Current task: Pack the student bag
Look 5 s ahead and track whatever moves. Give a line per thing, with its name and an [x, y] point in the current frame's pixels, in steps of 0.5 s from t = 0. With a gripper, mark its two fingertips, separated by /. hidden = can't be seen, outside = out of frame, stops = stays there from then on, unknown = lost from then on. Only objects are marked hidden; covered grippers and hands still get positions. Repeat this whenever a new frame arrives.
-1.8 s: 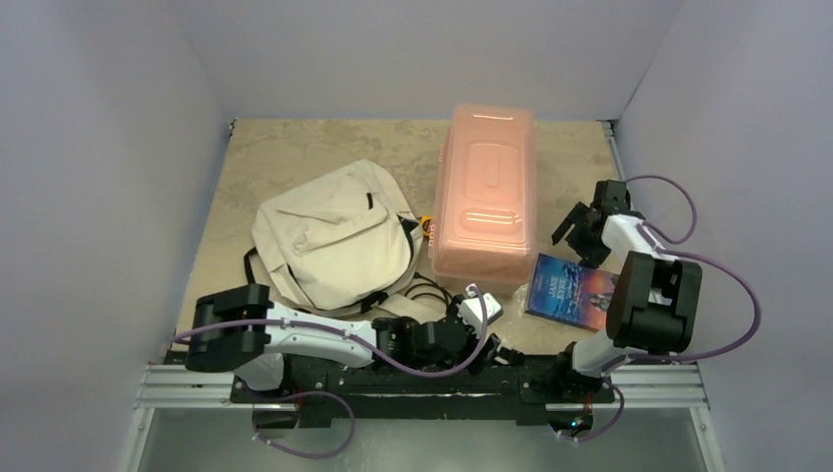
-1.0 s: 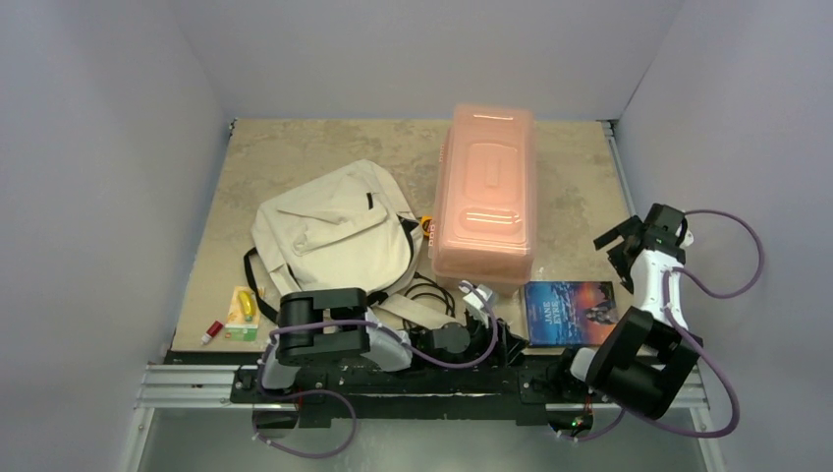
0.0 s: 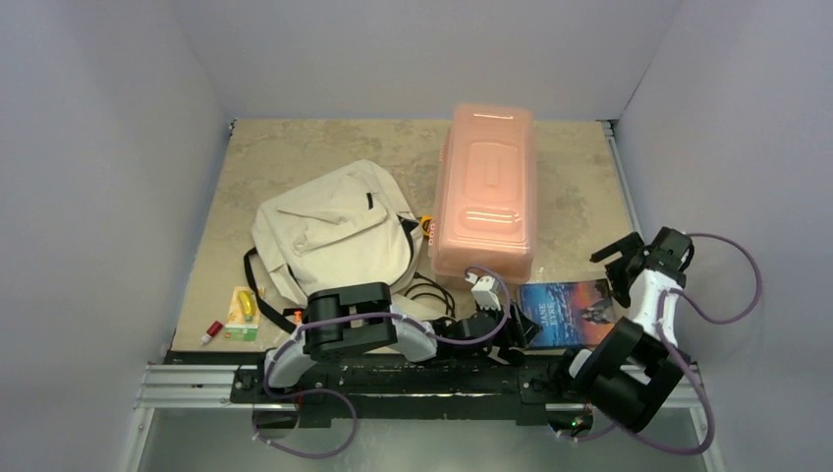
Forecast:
blue Jane Eyre paperback book: [568, 313] [571, 315] [573, 316] [578, 317] [580, 318] [575, 315] [570, 313] [570, 313] [569, 317] [571, 327] [573, 332]
robot's left gripper: [521, 323]/[541, 326] [526, 326]/[541, 328] [529, 330]/[538, 330] [530, 332]/[541, 333] [530, 338]/[543, 344] [516, 330]/[529, 343] [504, 330]/[518, 348] [497, 317]/[511, 336] [492, 316]/[507, 336] stops
robot's right gripper: [592, 259]/[609, 290] [580, 254]/[597, 284] [580, 265]/[599, 295] [577, 267]/[602, 295] [596, 266]/[623, 296] [592, 249]/[623, 271] [597, 240]/[628, 264] [578, 279]/[602, 303] [578, 282]/[598, 306] [573, 291]/[593, 311] [581, 306]/[591, 315]

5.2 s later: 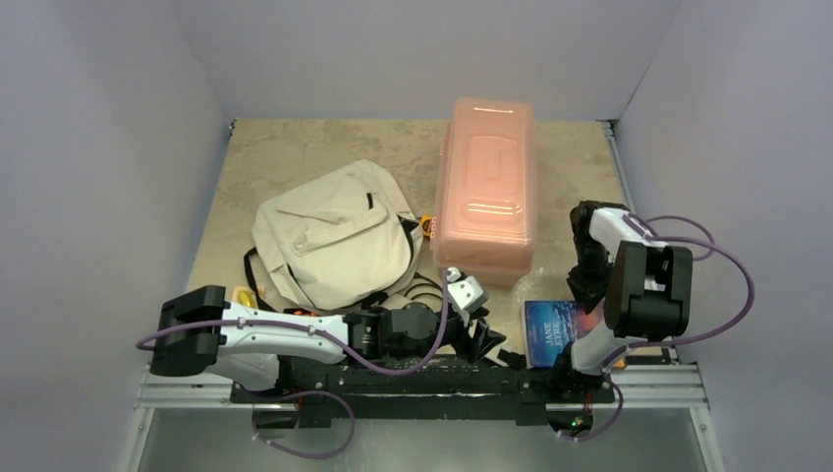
blue Jane Eyre paperback book: [573, 332] [572, 332] [571, 332] [571, 332] [572, 332] [575, 332] [575, 334] [577, 334] [580, 280] [581, 269] [577, 258]
robot's left gripper: [489, 312]/[505, 335] [488, 308]/[504, 333] [484, 305]/[501, 330] [482, 305]/[499, 331] [479, 304]/[496, 330] [476, 299]/[494, 326] [475, 294]/[493, 321] stops
robot's right gripper: [582, 306]/[589, 314] [580, 307]/[586, 313] [593, 258]/[593, 258] [545, 267]/[576, 279] [565, 298]/[582, 306] [573, 305]/[583, 315] [571, 308]/[584, 319] [576, 311]/[578, 313] [589, 264]/[591, 267] [582, 232]/[583, 233] [576, 219]/[576, 219]

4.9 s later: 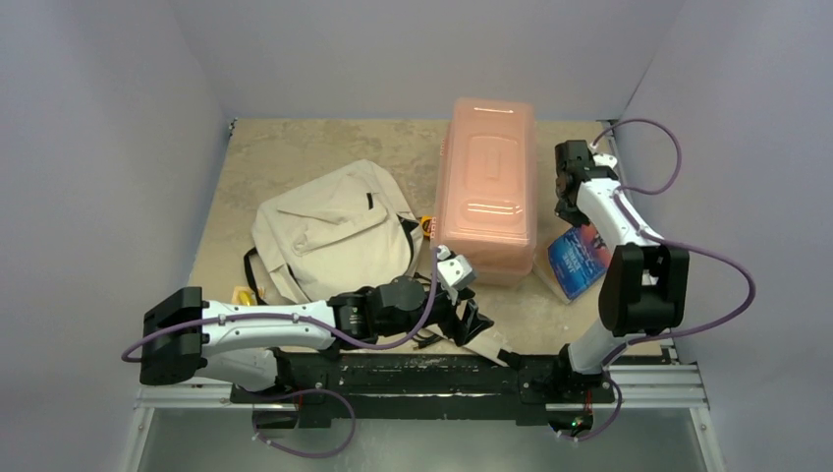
blue Jane Eyre paperback book: [579, 261] [560, 236] [562, 244] [564, 245] [563, 246] [563, 246] [560, 242] [559, 233] stops
robot's left gripper: [475, 294]/[493, 320] [488, 274]/[507, 301] [500, 275]/[519, 301] [498, 274]/[517, 300] [497, 274]/[516, 301] [497, 275]/[516, 301] [492, 277]/[512, 303] [502, 276]/[521, 302] [511, 277]/[529, 303] [540, 287]/[549, 322] [555, 270]/[567, 307]
robot's right gripper: [577, 223]/[577, 223] [581, 210]/[581, 210] [575, 219]/[575, 219] [563, 215]/[571, 218] [550, 213]/[564, 217] [552, 211]/[563, 214] [570, 206]/[570, 206] [580, 203]/[580, 203] [586, 186]/[586, 186] stops

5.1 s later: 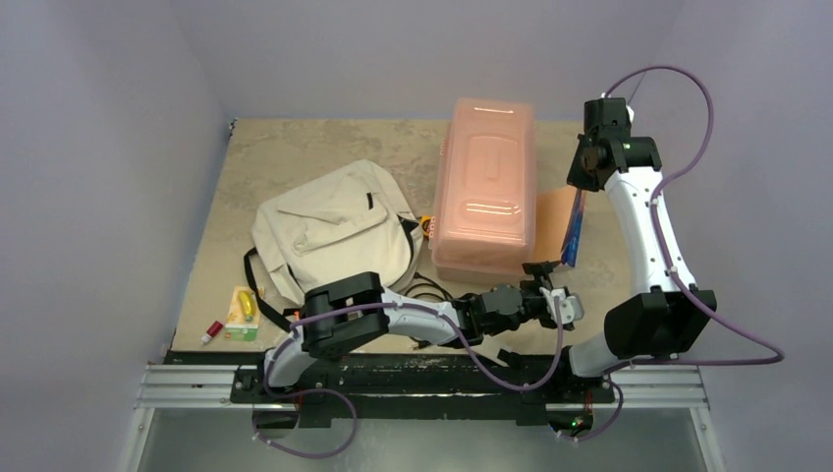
blue Jane Eyre paperback book: [558, 228] [558, 228] [556, 228] [554, 227] [554, 226] [563, 226] [557, 217] [525, 176] [374, 146] [376, 162] [378, 165]
robot's left gripper: [561, 263]/[574, 299] [560, 259]/[575, 287] [550, 257]/[570, 284] [550, 241]/[572, 268] [539, 251]/[556, 272] [544, 255]/[549, 261] [557, 266]/[562, 275] [510, 197]/[517, 208] [364, 182]/[373, 190] [369, 192]/[376, 200] [371, 193]/[376, 200]
robot's right gripper: [581, 184]/[581, 184] [581, 185]/[581, 185] [580, 185]/[580, 185] [580, 185]/[580, 185] [578, 185]/[578, 185] [558, 175]/[589, 184] [585, 115]/[631, 133] [612, 77]/[649, 100] [497, 132]/[514, 151] [413, 147]/[430, 165] [378, 155]/[392, 173]

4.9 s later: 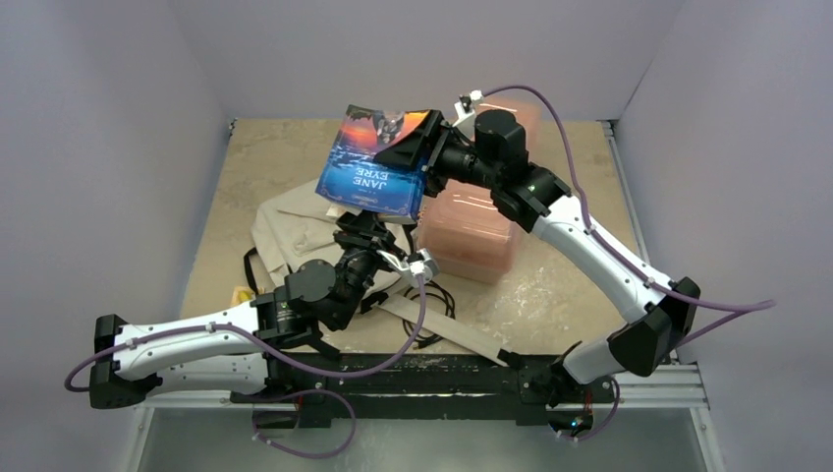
blue Jane Eyre paperback book: [377, 163] [385, 176] [443, 176] [495, 196] [511, 221] [503, 228] [467, 242] [378, 299] [337, 266] [346, 258] [351, 242]
small orange plastic item: hidden hidden [303, 318] [303, 318] [303, 318] [303, 318] [303, 318] [300, 326] [294, 332] stops
robot's left gripper: [372, 193]/[377, 200] [365, 201]/[382, 228] [327, 251]/[358, 288] [340, 249]/[377, 269] [361, 255]/[386, 272] [367, 267]/[393, 287] [346, 234]/[347, 235] [333, 212]/[334, 213] [333, 211]/[334, 212] [339, 211]/[340, 212] [343, 209]/[344, 210]
robot's right gripper: [378, 156]/[393, 175] [387, 173]/[392, 181] [461, 148]/[467, 151] [502, 190]/[511, 189] [509, 218]/[518, 216] [501, 224]/[510, 222] [467, 237]/[472, 239] [375, 296]/[384, 300] [332, 251]/[341, 256] [346, 242]/[353, 247] [345, 217]/[351, 223]

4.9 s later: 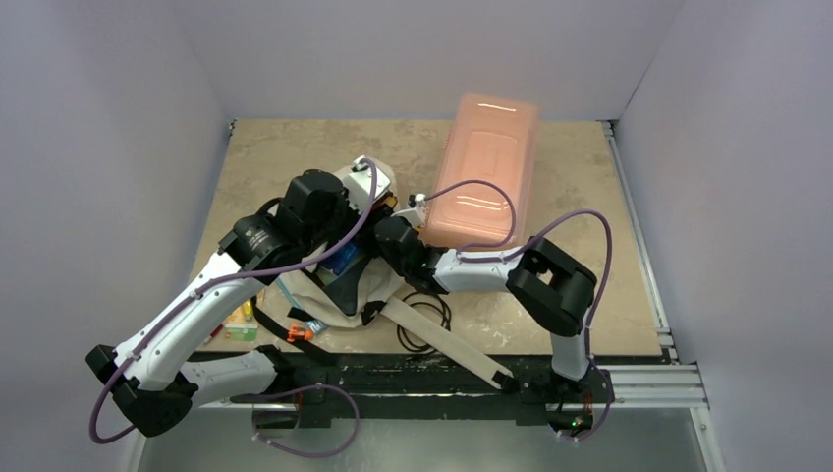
pink plastic storage box: [482, 184] [482, 184] [482, 184] [482, 184] [489, 182] [506, 175] [517, 171] stops
robot's left gripper: [343, 209]/[344, 210] [345, 210]/[346, 211] [340, 202]/[341, 204] [334, 208]/[335, 209] [336, 213]/[337, 214] [336, 224]/[337, 225] [343, 237]/[345, 238] [343, 239]/[344, 240] [345, 241]/[347, 242] [334, 248]/[363, 267] [368, 182]/[405, 182]
robot's right gripper: [344, 218]/[350, 224] [337, 200]/[343, 205] [335, 212]/[361, 222] [342, 254]/[369, 241] [377, 262]/[405, 242] [406, 258]/[435, 240] [389, 249]/[408, 242] [393, 244]/[409, 241] [392, 232]/[407, 231] [405, 230]/[405, 230] [403, 239]/[403, 239]

